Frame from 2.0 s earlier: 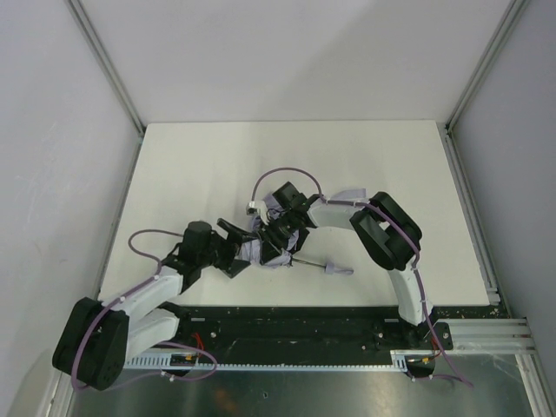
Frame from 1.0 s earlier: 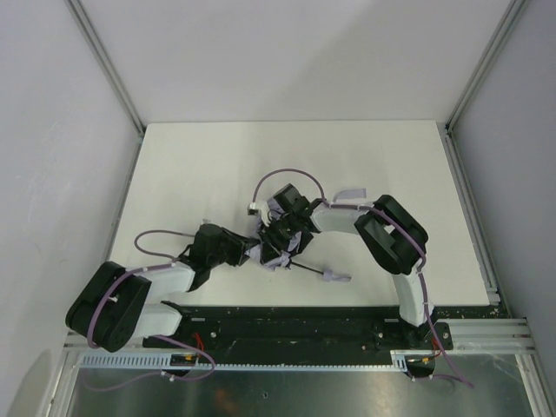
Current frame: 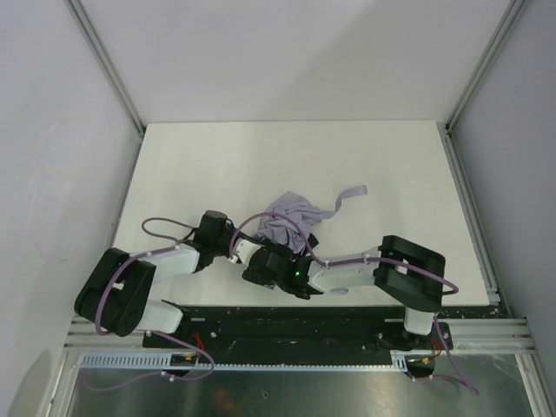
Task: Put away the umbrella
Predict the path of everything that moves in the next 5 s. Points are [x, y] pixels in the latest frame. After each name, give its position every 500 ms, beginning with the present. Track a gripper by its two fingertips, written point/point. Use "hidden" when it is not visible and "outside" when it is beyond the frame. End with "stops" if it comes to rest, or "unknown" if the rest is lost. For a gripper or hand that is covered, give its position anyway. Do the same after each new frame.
lavender folding umbrella: [288, 234] [288, 235] [278, 236] [277, 236] [277, 237] [281, 240] [285, 241] [286, 242] [287, 242] [278, 243] [277, 246]
robot's left gripper: [256, 252]/[260, 245] [255, 250]/[259, 243] [230, 246]/[243, 224] [243, 261]/[255, 237] [248, 251]/[254, 236] [253, 248]/[256, 241] [253, 250]/[257, 242] [254, 253]/[258, 245] [247, 254]/[256, 240] [231, 255]/[244, 231] [240, 267]/[252, 244]
robot's right gripper: [264, 270]/[275, 249] [268, 258]/[271, 253] [260, 258]/[263, 255] [261, 258]/[263, 256] [261, 259]/[263, 257] [261, 260]/[268, 256] [261, 263]/[276, 242] [263, 261]/[270, 247] [262, 262]/[268, 255] [257, 260]/[261, 256] [256, 260]/[260, 256]

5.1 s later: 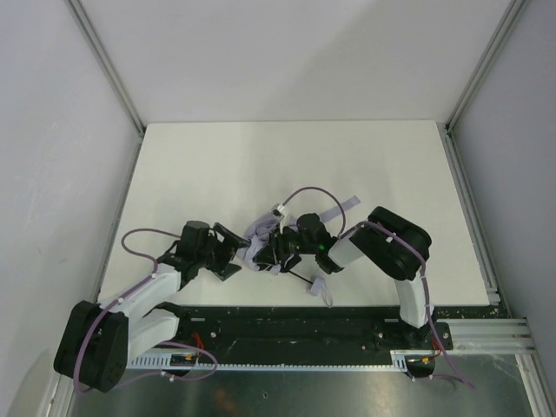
robot's left gripper: [240, 266]/[251, 244] [238, 271]/[248, 246] [241, 263]/[248, 238] [244, 260]/[254, 243] [252, 254]/[256, 247] [250, 258]/[255, 251] [241, 258]/[251, 244] [230, 254]/[243, 231] [235, 260]/[247, 236] [239, 261]/[253, 239] [248, 248]/[253, 240]
robot's right gripper: [256, 260]/[260, 257] [252, 264]/[257, 259] [252, 263]/[258, 258] [252, 263]/[257, 258] [254, 266]/[264, 254] [258, 273]/[269, 257] [256, 266]/[261, 260] stops

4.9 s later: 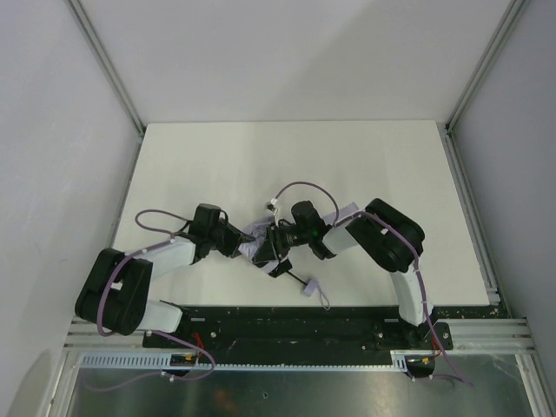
robot's left gripper: [249, 247]/[252, 241] [248, 250]/[254, 241] [246, 253]/[253, 244] [245, 255]/[252, 246] [234, 257]/[252, 237] [229, 259]/[244, 236] [240, 265]/[253, 246] [250, 258]/[254, 252] [249, 258]/[254, 251] [232, 258]/[248, 236] [227, 258]/[244, 237]
robot's right gripper: [255, 263]/[258, 260] [254, 270]/[270, 255] [250, 274]/[264, 249] [255, 261]/[260, 256] [247, 266]/[252, 261] [246, 265]/[250, 262] [249, 265]/[253, 263] [247, 267]/[257, 260] [253, 264]/[260, 256] [251, 261]/[257, 255] [248, 257]/[253, 254]

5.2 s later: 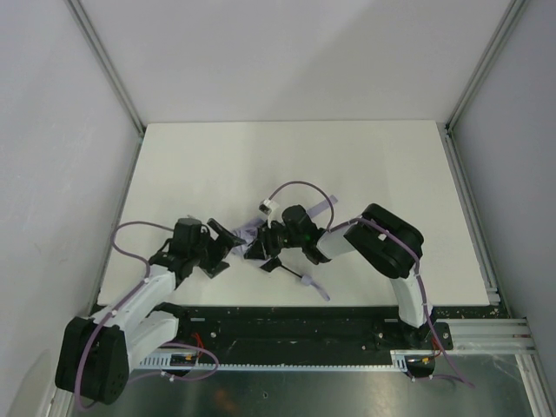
lavender folding umbrella: [272, 248] [272, 248] [273, 248] [274, 250] [275, 252] [273, 251] [274, 253] [275, 256] stops
robot's left gripper: [228, 263]/[243, 242] [236, 259]/[248, 236] [249, 242]/[250, 239] [251, 246]/[253, 241] [249, 248]/[252, 243] [239, 257]/[252, 236] [247, 253]/[258, 235] [255, 245]/[259, 238] [255, 249]/[260, 241] [255, 250]/[260, 242] [244, 256]/[261, 236]
robot's right gripper: [248, 258]/[253, 255] [249, 258]/[254, 255] [253, 254]/[258, 251] [251, 258]/[261, 250] [256, 257]/[261, 252] [253, 255]/[257, 253] [256, 259]/[259, 258] [258, 256]/[263, 254] [254, 267]/[270, 253] [263, 255]/[267, 250] [256, 255]/[261, 252]

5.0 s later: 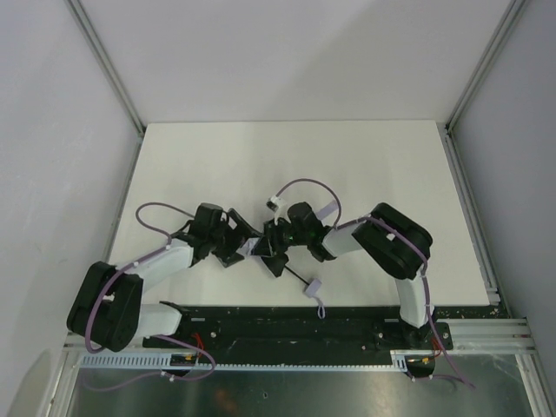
lavender folding umbrella: [275, 258] [276, 260] [278, 262] [279, 264] [277, 265] [275, 264] [275, 263] [277, 265] [278, 269] [277, 270] [278, 265]
robot's left gripper: [244, 256]/[261, 236] [254, 255]/[267, 235] [260, 249]/[265, 242] [262, 252]/[267, 243] [258, 256]/[264, 247] [240, 261]/[256, 240] [253, 255]/[266, 236] [261, 249]/[264, 243] [262, 257]/[266, 250] [259, 258]/[265, 250] [259, 258]/[270, 241]
robot's right gripper: [255, 255]/[260, 252] [257, 257]/[260, 256] [259, 256]/[263, 255] [252, 265]/[270, 252] [264, 258]/[269, 253] [254, 257]/[260, 252] [255, 259]/[260, 256] [258, 257]/[263, 255] [258, 274]/[276, 258] [266, 266]/[273, 259] [261, 262]/[265, 260]

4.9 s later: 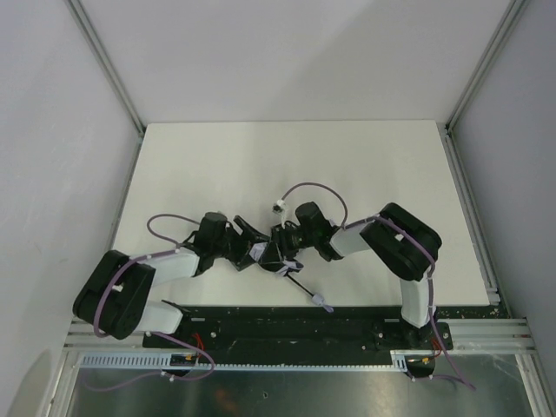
lavender folding umbrella: [278, 265] [280, 266] [280, 270] [281, 270] [282, 266] [283, 269] [283, 273] [284, 275] [285, 275] [284, 270] [283, 249]
robot's left gripper: [258, 259]/[270, 240] [264, 255]/[268, 248] [263, 261]/[268, 253] [262, 260]/[267, 252] [258, 262]/[271, 243] [263, 259]/[268, 251] [264, 262]/[271, 253] [263, 263]/[270, 253] [257, 266]/[272, 246] [266, 262]/[275, 251] [271, 246]/[277, 237]
robot's right gripper: [261, 261]/[266, 259] [262, 263]/[267, 261] [261, 274]/[279, 258] [270, 265]/[275, 260] [266, 263]/[271, 260] [264, 268]/[267, 266] [260, 278]/[277, 265] [269, 272]/[276, 264] [271, 270]/[277, 267] [262, 273]/[267, 270] [265, 264]/[280, 254]

